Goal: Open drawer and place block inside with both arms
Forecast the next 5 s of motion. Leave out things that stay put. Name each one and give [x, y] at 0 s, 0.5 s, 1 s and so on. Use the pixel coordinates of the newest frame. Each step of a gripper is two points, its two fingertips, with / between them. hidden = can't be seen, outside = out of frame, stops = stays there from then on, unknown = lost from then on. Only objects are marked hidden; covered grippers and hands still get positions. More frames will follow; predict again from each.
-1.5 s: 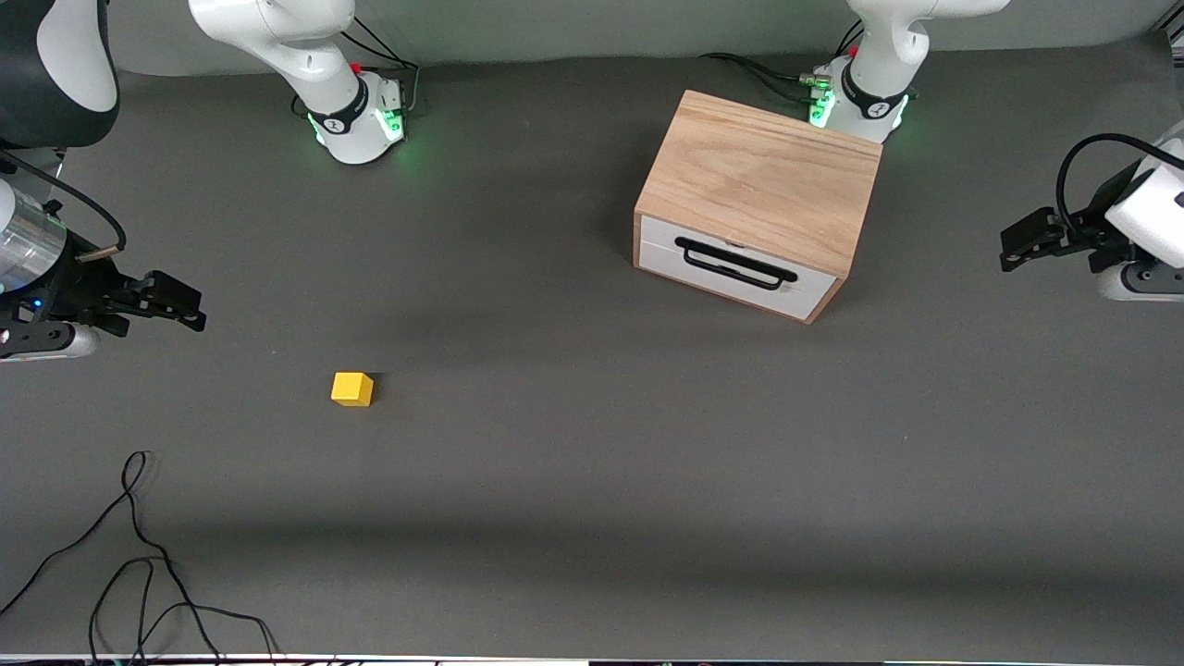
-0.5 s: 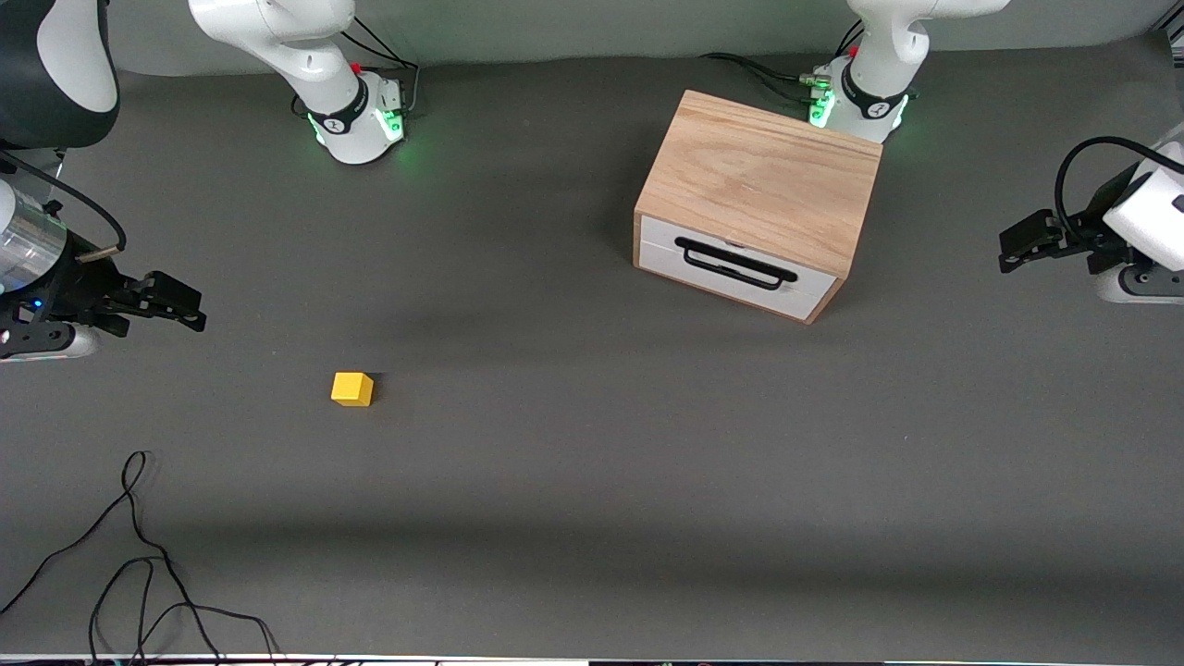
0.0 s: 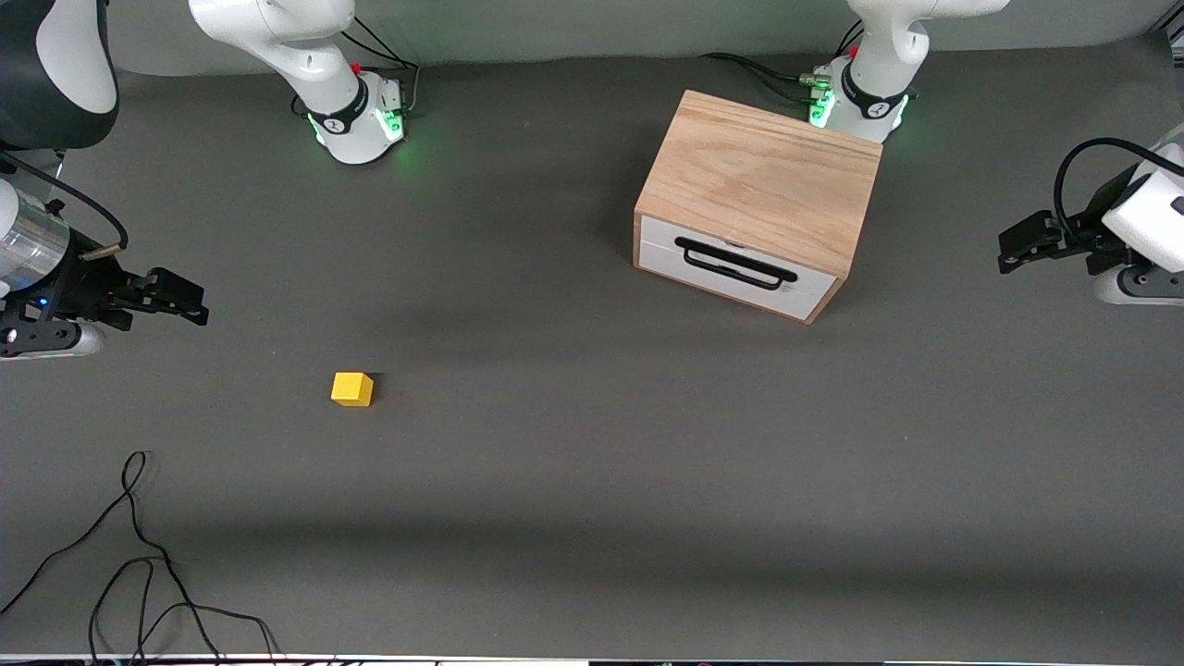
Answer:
robot's left gripper: [1005, 266]/[1087, 267] [937, 254]/[1016, 248] [805, 232]/[866, 195] [723, 235]/[759, 180] [728, 257]/[759, 200] [724, 291]/[751, 239] [718, 299]/[741, 249] [715, 307]/[737, 258] [714, 316]/[733, 267] [715, 321]/[734, 273] [715, 329]/[734, 280]

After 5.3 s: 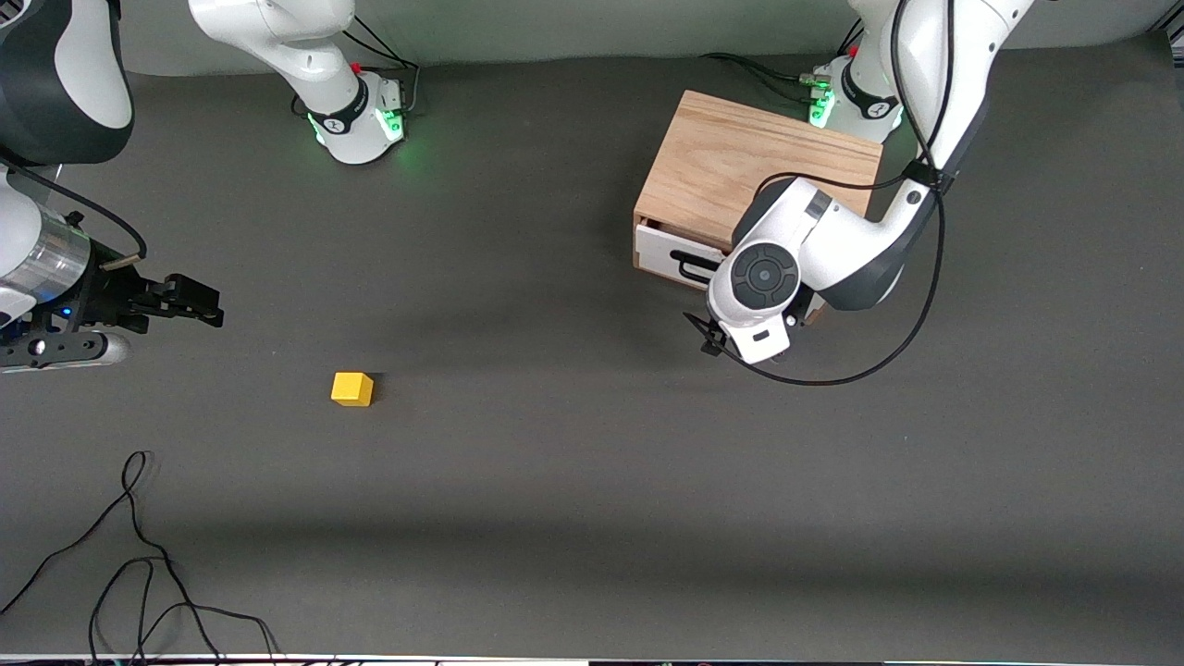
white-fronted wooden drawer: [744, 235] [738, 250] [734, 265] [729, 279] [725, 292] [723, 300] [721, 307] stops
robot's left gripper: [713, 335]/[731, 286] [707, 352]/[726, 303] [702, 368]/[722, 319] [696, 392]/[715, 343] [691, 412]/[710, 363] [691, 427]/[709, 376] [727, 427]/[745, 369] [863, 369]/[903, 312] [972, 293]/[1038, 254] [1017, 232]/[1100, 218] [1031, 228]/[1116, 220]

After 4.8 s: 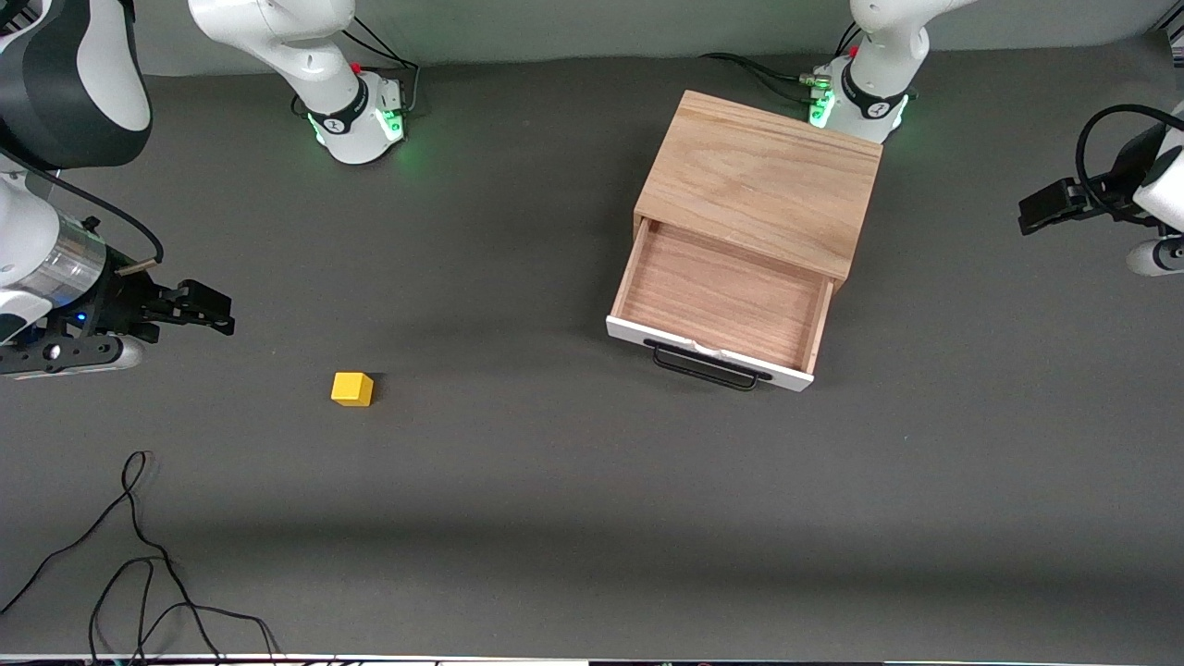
yellow block: [352, 388] [352, 388] [352, 388] [352, 388] [352, 388] [352, 388] [354, 388] [351, 388] [344, 371] [337, 349] [392, 330]
robot's left gripper: [1026, 226]/[1111, 213] [1035, 237]/[1119, 231] [1033, 245]/[1116, 239] [1033, 238]/[1118, 235] [1021, 238]/[1105, 237] [1015, 238]/[1099, 238] stops
robot's right gripper: [160, 335]/[229, 328] [162, 336]/[231, 329] [180, 346]/[246, 340] [235, 366]/[293, 360] [306, 379]/[356, 372] [323, 387]/[370, 386] [336, 386]/[376, 386] [341, 388]/[368, 388] [311, 376]/[342, 376] [291, 358]/[327, 359] [374, 323]/[414, 325]

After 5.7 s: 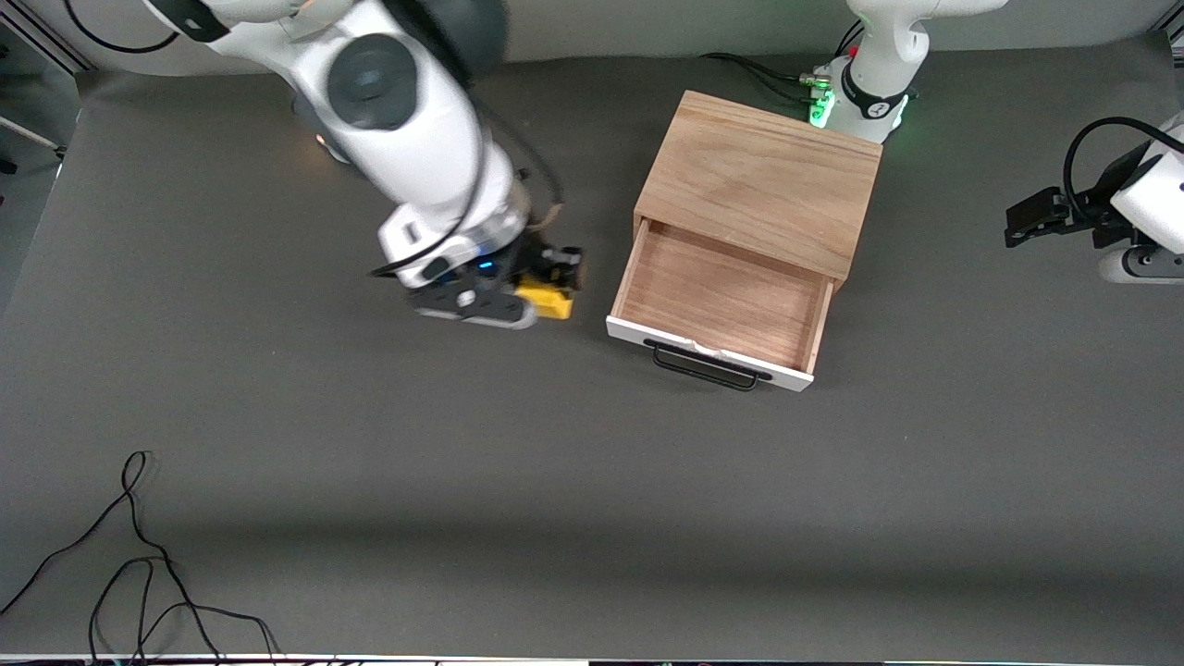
yellow block: [546, 296] [612, 292] [678, 287] hidden hidden hidden hidden [703, 307] stops
robot's right gripper: [528, 287]/[567, 292] [619, 289]/[656, 293] [662, 280]/[697, 284] [677, 290]/[709, 294] [679, 288]/[711, 294] [682, 292]/[713, 298] [678, 290]/[720, 300] [674, 294]/[728, 307] [582, 320]/[641, 339] [435, 326]/[496, 344] [277, 318]/[339, 332]

